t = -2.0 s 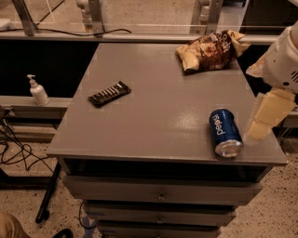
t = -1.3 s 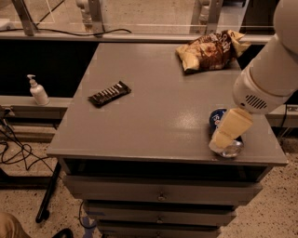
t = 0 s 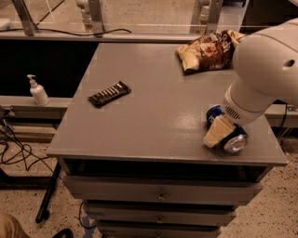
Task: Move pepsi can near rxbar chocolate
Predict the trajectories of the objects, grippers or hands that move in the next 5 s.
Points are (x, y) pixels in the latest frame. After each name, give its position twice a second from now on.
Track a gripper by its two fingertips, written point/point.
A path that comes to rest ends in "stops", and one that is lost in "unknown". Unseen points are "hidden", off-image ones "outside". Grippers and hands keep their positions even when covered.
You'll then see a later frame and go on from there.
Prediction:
blue pepsi can: (227, 129) (225, 125) (222, 119) (211, 111) (207, 108) (202, 106) (190, 101) (178, 92) (168, 78) (158, 67) (147, 63)
robot gripper: (207, 145)/(234, 122) (210, 138)/(229, 122) (209, 132)/(223, 117) (200, 124)/(213, 109) (196, 121)/(208, 106) (192, 119)/(203, 104) (181, 115)/(191, 99) (170, 106)/(180, 91) (160, 92)/(169, 77) (149, 80)/(157, 65) (136, 74)/(146, 60)

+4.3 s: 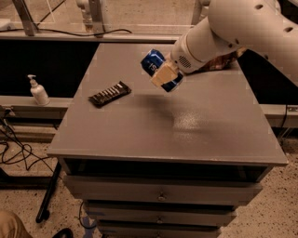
blue pepsi can: (162, 70) (150, 64) (140, 62) (138, 63) (132, 63) (128, 66) (132, 74) (134, 76) (134, 77) (136, 77) (138, 78)
robot gripper: (153, 84)/(162, 68) (140, 75)/(149, 61) (129, 73)/(139, 58) (127, 73)/(137, 58) (122, 72)/(132, 58) (117, 74)/(128, 60) (121, 83)/(131, 68) (123, 85)/(133, 69) (124, 85)/(134, 70) (125, 88)/(139, 70) (128, 97)/(155, 70)

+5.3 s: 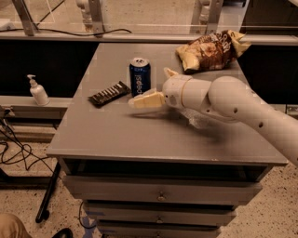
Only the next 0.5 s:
robot gripper: (130, 103)/(165, 70) (159, 87)/(200, 45)

